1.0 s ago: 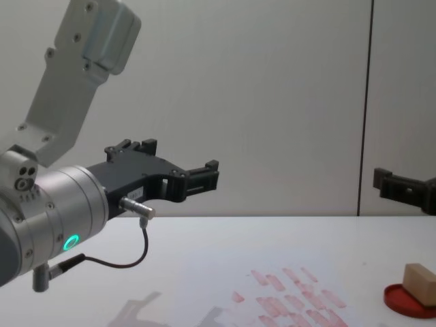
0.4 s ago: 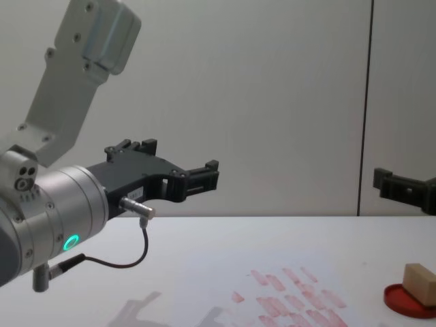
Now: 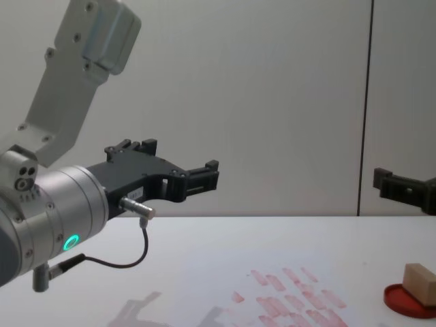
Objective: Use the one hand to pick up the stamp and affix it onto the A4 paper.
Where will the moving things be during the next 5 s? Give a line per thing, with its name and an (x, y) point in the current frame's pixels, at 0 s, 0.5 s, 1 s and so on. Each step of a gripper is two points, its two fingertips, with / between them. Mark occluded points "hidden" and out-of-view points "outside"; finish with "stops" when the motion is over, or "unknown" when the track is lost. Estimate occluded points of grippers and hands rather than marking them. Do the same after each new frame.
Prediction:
wooden block stamp: (422, 285) (422, 285) (422, 285) (422, 285) (422, 285) (422, 285) (422, 287) (422, 289) (420, 287) (413, 255) (390, 213)
right gripper: (379, 178)/(435, 170) (379, 178)/(435, 170) (391, 188)/(435, 180) (392, 215)/(435, 205) (389, 237)/(435, 226) (391, 258)/(435, 246) (404, 273)/(432, 266) (411, 284)/(429, 280) (408, 281)/(426, 277) (402, 249)/(420, 245) (381, 207)/(398, 204)

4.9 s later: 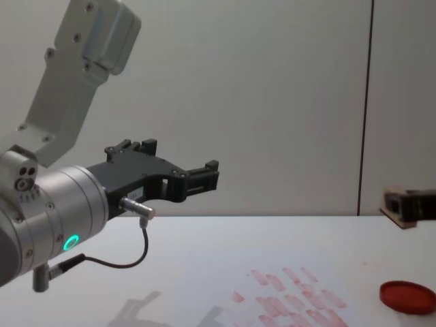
wooden block stamp: (399, 208) (354, 233) (309, 258) (288, 274) (283, 283) (285, 265) (287, 248) (313, 242) (356, 242) (399, 243) (403, 257)
right gripper: (390, 202)/(407, 199) (345, 227)/(362, 224) (301, 253)/(317, 249) (280, 268)/(296, 265) (274, 277)/(290, 273) (276, 262)/(292, 258) (279, 246)/(295, 243) (305, 240)/(321, 236) (347, 240)/(364, 236) (388, 240)/(406, 236) (387, 239)/(416, 234)

